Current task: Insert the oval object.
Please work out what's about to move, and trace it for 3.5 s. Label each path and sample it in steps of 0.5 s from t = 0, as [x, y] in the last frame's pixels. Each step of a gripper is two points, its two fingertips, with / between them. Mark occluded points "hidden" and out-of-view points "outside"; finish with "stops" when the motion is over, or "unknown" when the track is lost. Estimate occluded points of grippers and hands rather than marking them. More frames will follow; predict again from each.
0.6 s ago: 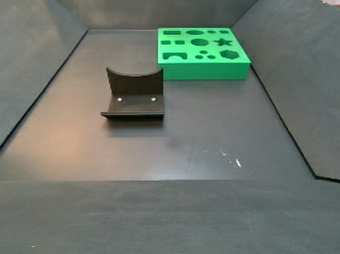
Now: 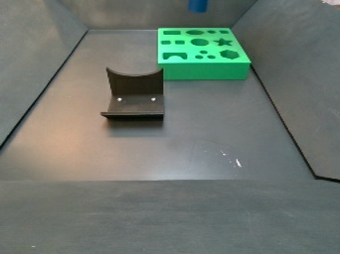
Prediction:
blue oval peg: [198, 1] [198, 6] [198, 11] [196, 15] [195, 15] [195, 17] [196, 21] [197, 24]
robot gripper: outside outside [188, 5]/[210, 7] [186, 9]/[207, 12] [184, 11]/[206, 13] [185, 13]/[206, 15] [186, 16]/[207, 18] [187, 20]/[208, 22]

